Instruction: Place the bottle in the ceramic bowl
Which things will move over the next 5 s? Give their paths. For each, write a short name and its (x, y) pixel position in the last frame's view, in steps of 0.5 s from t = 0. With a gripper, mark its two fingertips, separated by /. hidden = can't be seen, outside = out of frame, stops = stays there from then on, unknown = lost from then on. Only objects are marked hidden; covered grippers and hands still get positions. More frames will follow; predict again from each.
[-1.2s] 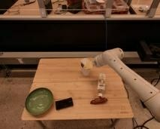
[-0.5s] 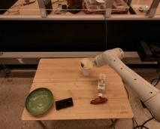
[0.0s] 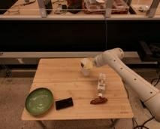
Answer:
clear plastic bottle: (102, 85) (102, 85) (102, 85) (102, 85) (102, 85) (102, 85) (102, 85) (101, 85) (94, 86) (84, 88) (62, 86)
robot's right gripper: (97, 62)/(85, 68) (97, 62)/(85, 68) (97, 62)/(85, 68) (97, 62)/(85, 68) (109, 67)/(96, 73) (113, 69)/(99, 75) (110, 76)/(96, 80) (106, 80)/(94, 82) (97, 85)/(94, 86) (82, 85)/(80, 87) (58, 84)/(56, 86)

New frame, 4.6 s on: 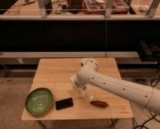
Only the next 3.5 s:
clear plastic bottle: (80, 87) (57, 86) (51, 93) (50, 95) (44, 97) (39, 98) (38, 98) (39, 100)
robot's right gripper: (79, 85)/(77, 87) (53, 84)/(51, 86) (49, 93)/(47, 95) (49, 93)/(47, 96) (39, 99)/(38, 102) (38, 95)/(34, 104) (37, 91)/(32, 108) (38, 90)/(32, 107)

